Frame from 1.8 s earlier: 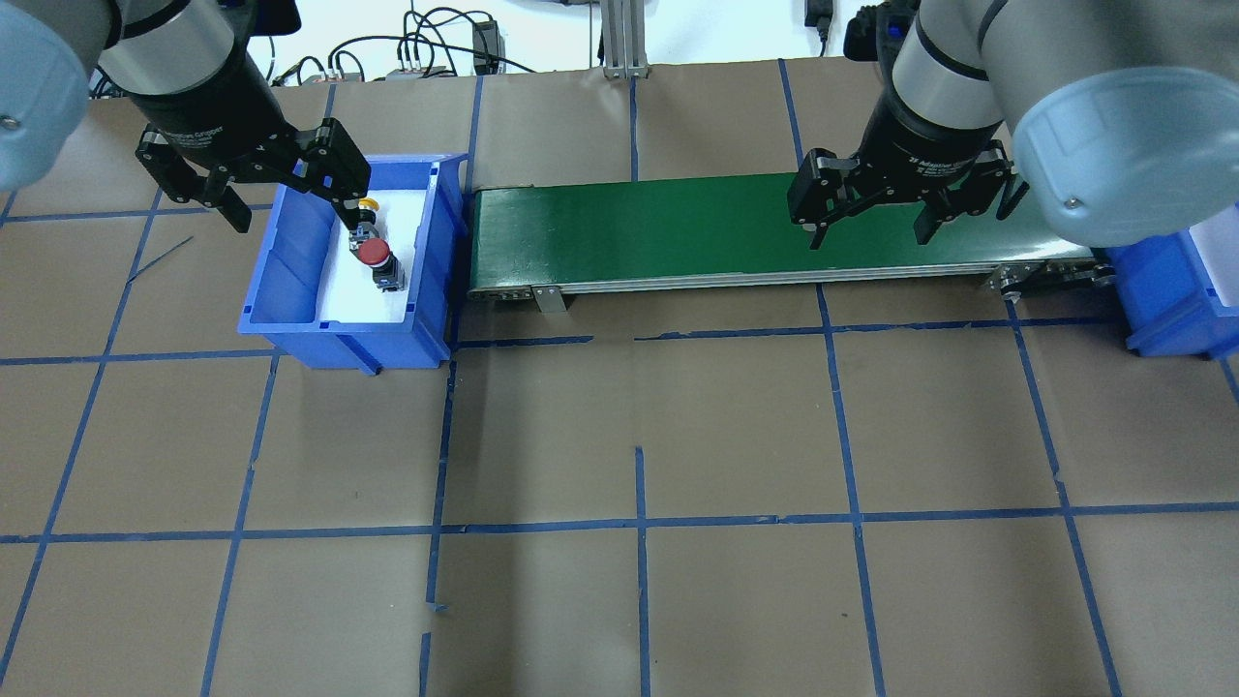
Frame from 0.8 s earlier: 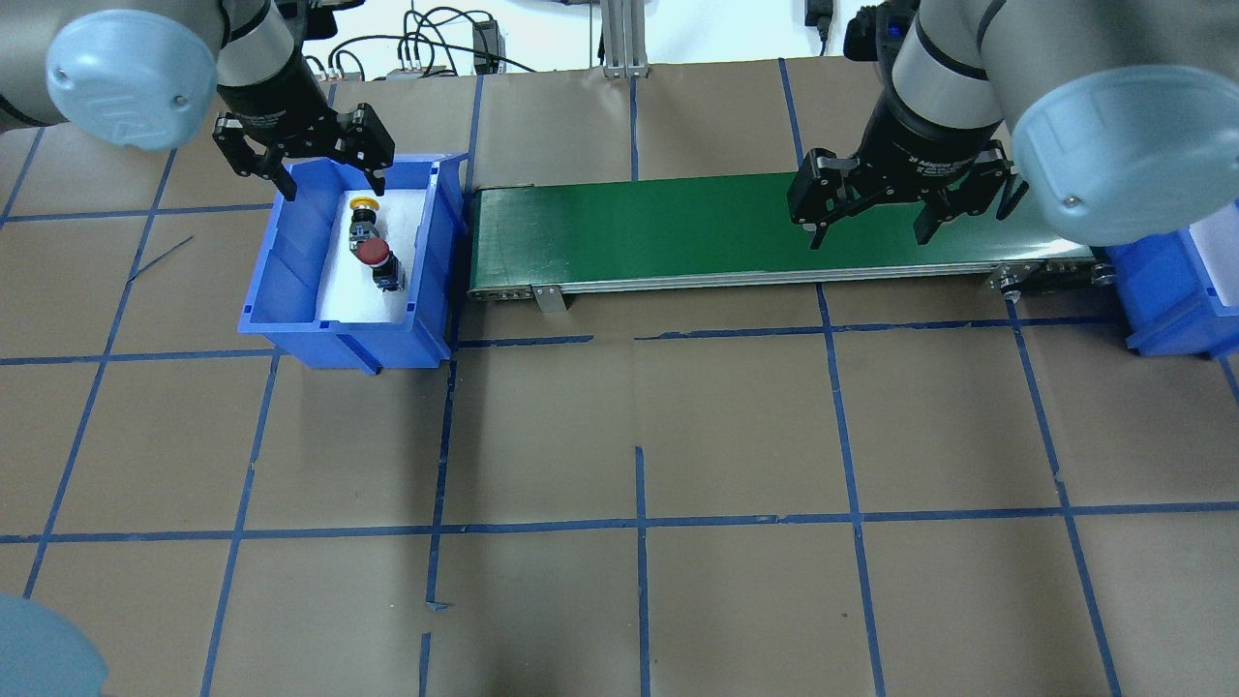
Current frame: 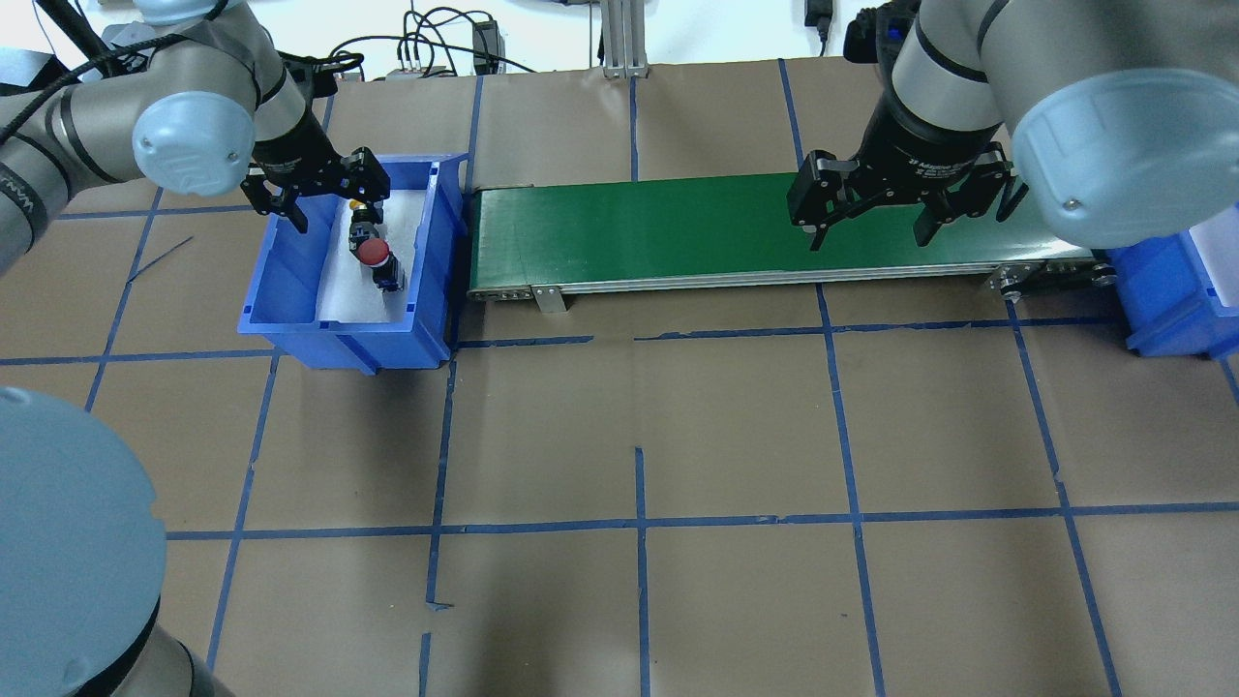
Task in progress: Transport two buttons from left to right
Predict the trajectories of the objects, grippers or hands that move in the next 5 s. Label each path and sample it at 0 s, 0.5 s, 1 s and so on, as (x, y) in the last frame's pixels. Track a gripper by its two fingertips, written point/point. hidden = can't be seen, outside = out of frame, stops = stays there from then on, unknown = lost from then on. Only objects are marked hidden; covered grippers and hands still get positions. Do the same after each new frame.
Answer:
red push button: (380, 263) (378, 263) (377, 263) (373, 261) (356, 246) (339, 232) (353, 201) (421, 202) (486, 204) (507, 209) (526, 213)
robot's left gripper: (309, 226)/(378, 217) (326, 250)/(391, 231) (339, 271)/(399, 245) (353, 270)/(393, 252) (360, 266)/(385, 255) (336, 248)/(364, 238) (351, 207)/(381, 197) (436, 199)/(465, 193) (476, 204)/(503, 198) (497, 208)/(524, 201) (483, 202)/(535, 186)

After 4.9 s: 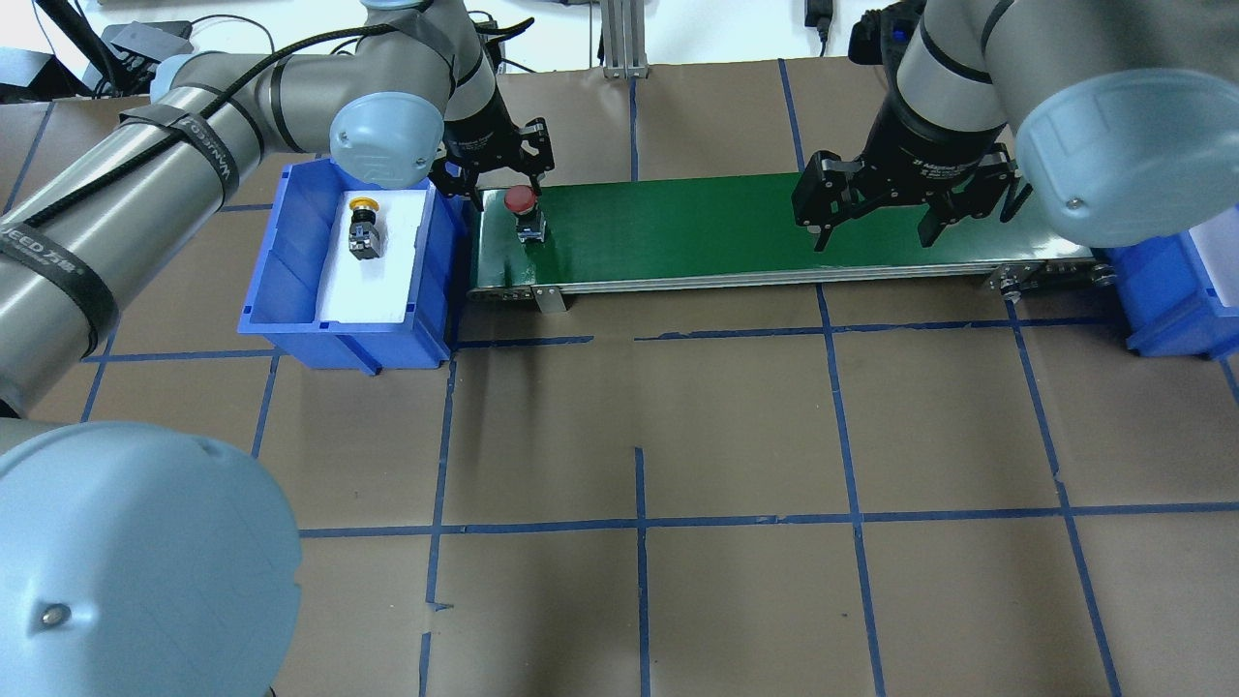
red push button: (525, 213) (537, 213) (548, 213) (558, 213) (570, 211) (580, 211) (589, 211) (599, 211) (610, 209) (619, 209) (630, 209)
robot's left gripper: (485, 203)/(534, 189) (464, 182)/(533, 163) (384, 168)/(454, 156) (330, 184)/(399, 178) (334, 215)/(401, 208) (336, 223)/(402, 216) (339, 226)/(404, 219) (344, 228)/(406, 222) (346, 233)/(408, 226) (349, 237)/(409, 231) (351, 223)/(407, 217)

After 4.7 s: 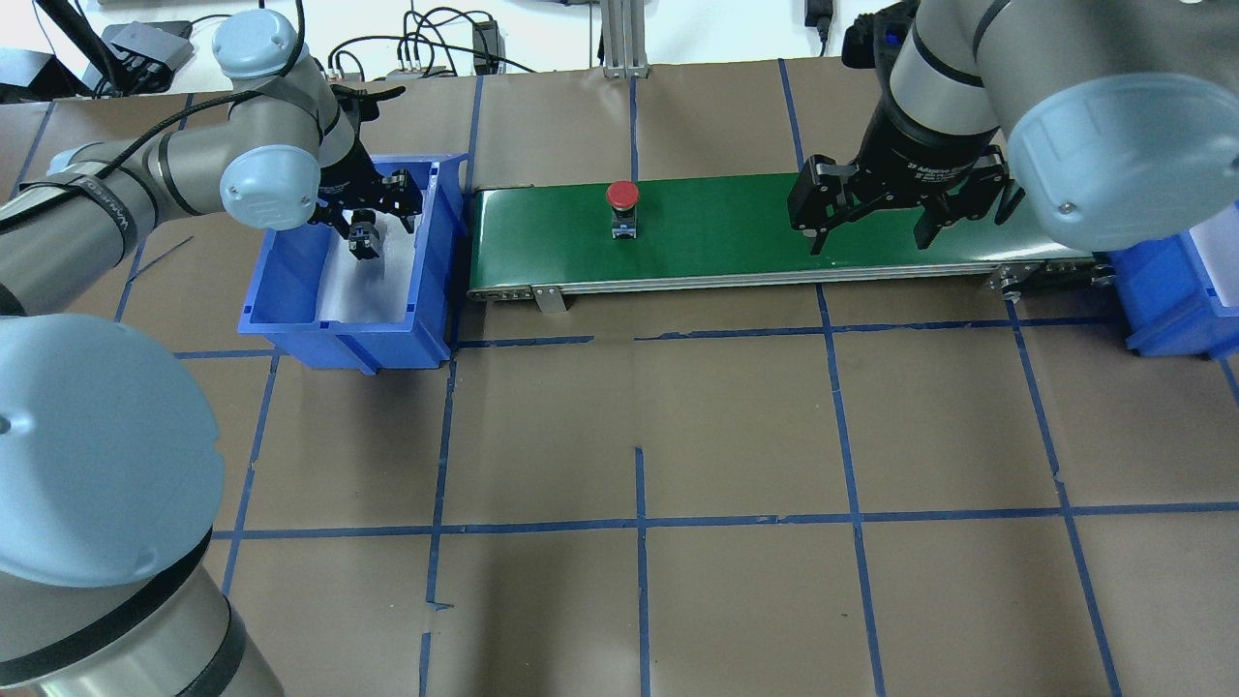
red push button: (621, 209) (633, 209) (642, 208) (651, 207) (661, 207) (671, 207) (682, 206) (692, 205) (704, 205) (712, 203) (724, 203)
yellow push button: (364, 228) (364, 228) (364, 228) (364, 228) (365, 228) (366, 227) (361, 218) (357, 210) (448, 212) (505, 222) (522, 225)
robot's left gripper: (351, 233)/(409, 227) (351, 219)/(406, 214) (347, 213)/(401, 208) (344, 213)/(398, 211) (351, 217)/(399, 214) (361, 217)/(396, 215) (360, 210)/(383, 209) (353, 201)/(378, 198) (443, 205)/(469, 201) (501, 215)/(524, 210) (519, 218)/(542, 213)
robot's right gripper: (817, 246)/(915, 241) (819, 245)/(917, 240) (820, 244)/(918, 239) (829, 237)/(930, 230) (829, 237)/(929, 230) (826, 242)/(926, 232) (826, 243)/(926, 233) (826, 236)/(927, 226) stops

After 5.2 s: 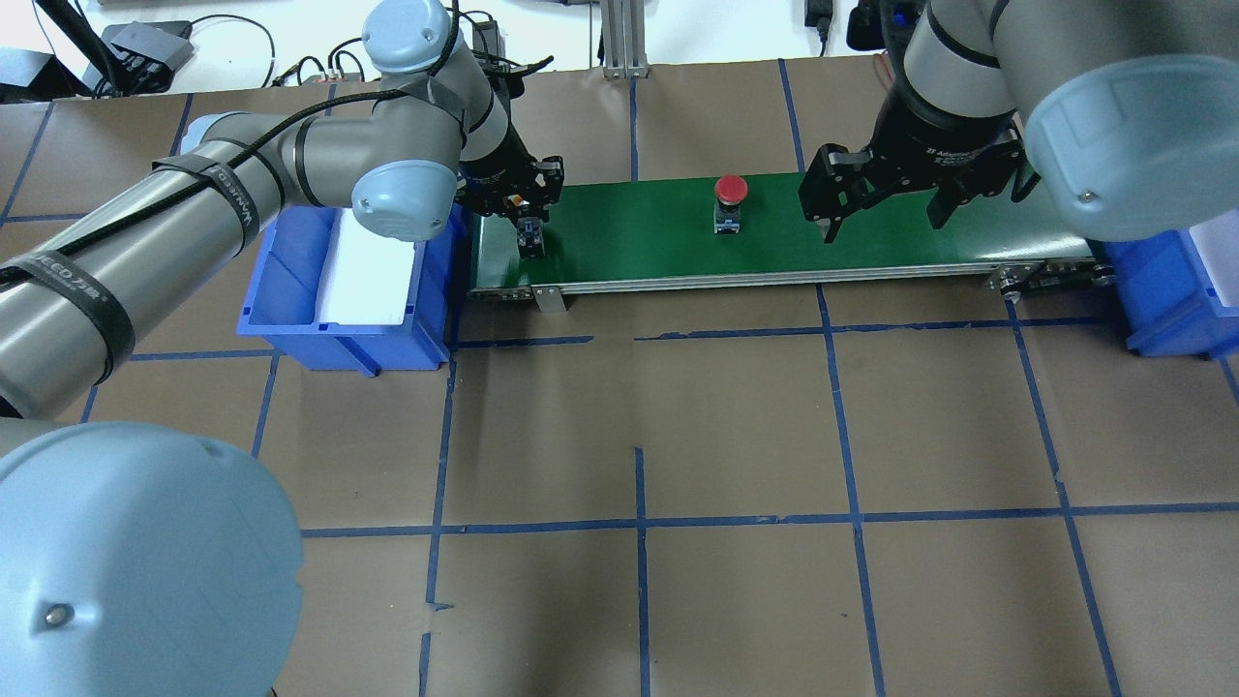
red push button: (730, 203) (739, 203) (749, 203) (760, 202) (770, 201) (781, 201) (792, 200) (803, 199) (814, 199) (825, 199) (835, 198)
yellow push button: (529, 227) (546, 225) (556, 225) (564, 223) (574, 223) (585, 222) (595, 221) (605, 221) (617, 221) (628, 221) (637, 221)
robot's left gripper: (521, 218)/(544, 213) (494, 206)/(558, 192) (455, 211)/(530, 198) (317, 233)/(410, 228) (220, 228)/(317, 222) (320, 206)/(415, 204) (250, 220)/(352, 216) (212, 214)/(318, 219) (234, 222)/(335, 220) (245, 226)/(345, 223) (282, 209)/(374, 204)
robot's right gripper: (830, 233)/(929, 220) (828, 232)/(927, 219) (829, 208)/(926, 194) (825, 135)/(917, 117) (886, 125)/(963, 96) (945, 155)/(1000, 116) (938, 187)/(974, 141) (949, 207)/(953, 148) (949, 222)/(946, 163) (947, 225)/(941, 166) (948, 218)/(936, 158)

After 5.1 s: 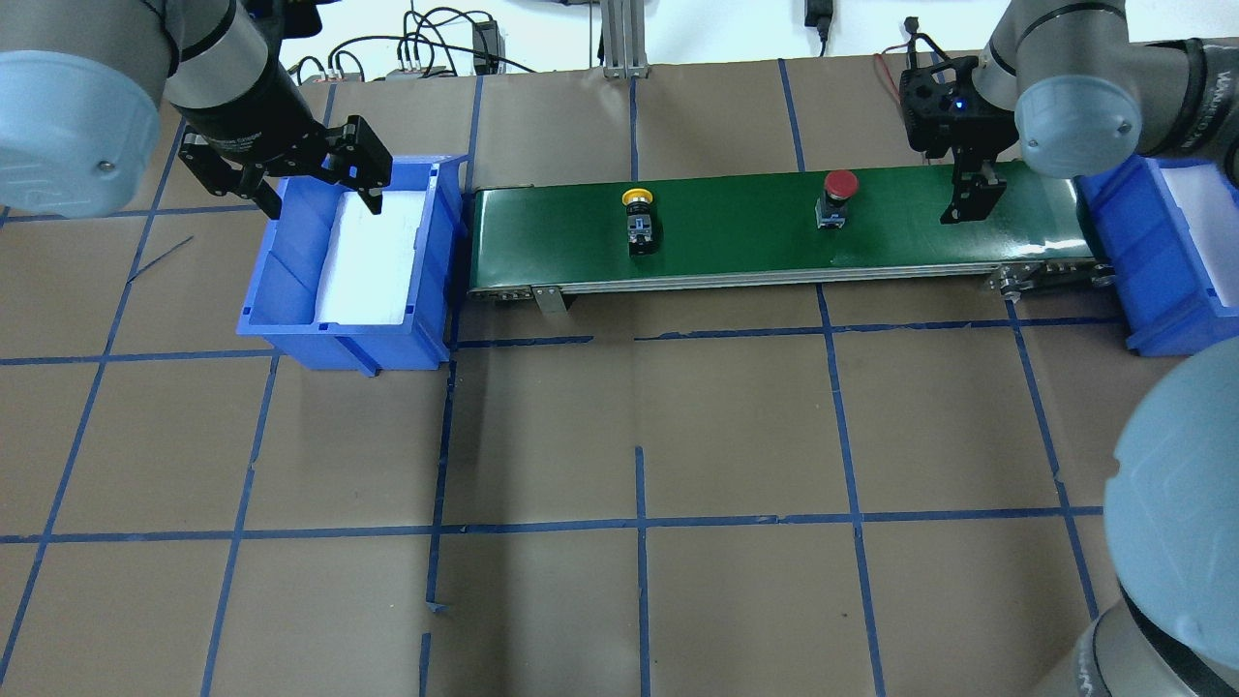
red push button: (836, 197) (847, 197) (857, 197) (868, 196) (878, 196) (889, 196) (899, 196) (910, 195) (918, 194) (928, 194) (979, 166)
yellow push button: (639, 221) (651, 219) (661, 219) (671, 219) (681, 219) (691, 218) (701, 217) (711, 217) (721, 217) (731, 215) (741, 215)
robot's left gripper: (283, 213)/(376, 207) (259, 259)/(360, 255) (245, 255)/(347, 251) (252, 251)/(353, 245) (285, 260)/(384, 258) (244, 258)/(345, 253) (251, 242)/(350, 238) (260, 224)/(357, 223) (274, 222)/(369, 217) (276, 217)/(371, 210) (272, 215)/(368, 207)
robot's right gripper: (949, 218)/(936, 158) (950, 217)/(936, 156) (950, 218)/(936, 157) (950, 218)/(936, 158) (951, 214)/(934, 154) (949, 219)/(930, 160) (941, 230)/(928, 172) (934, 228)/(924, 172) (932, 227)/(923, 171) (933, 222)/(926, 181) (949, 198)/(944, 171)

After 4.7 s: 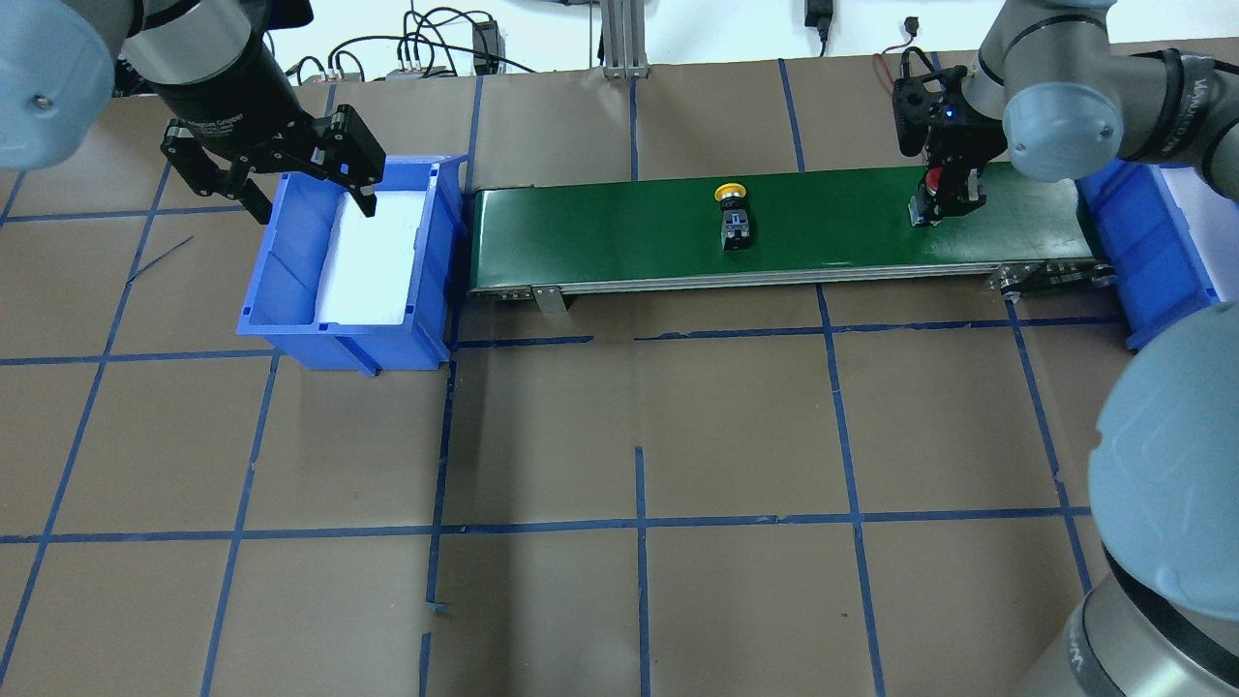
red push button: (931, 194) (1001, 152) (1096, 168) (1193, 192) (1230, 210) (1228, 223) stops
yellow push button: (734, 215) (744, 215) (754, 214) (765, 213) (775, 213) (785, 213) (796, 212) (807, 211) (817, 211) (827, 210) (837, 209)
robot's right gripper: (934, 219)/(928, 182) (986, 178)/(981, 149) (1183, 143)/(1177, 111) outside/(1237, 161) (1235, 240)/(1225, 212) outside/(1235, 197) outside (1123, 161)/(1158, 107) (1013, 185)/(1065, 151) (962, 209)/(1018, 178) (959, 193)/(1019, 162)

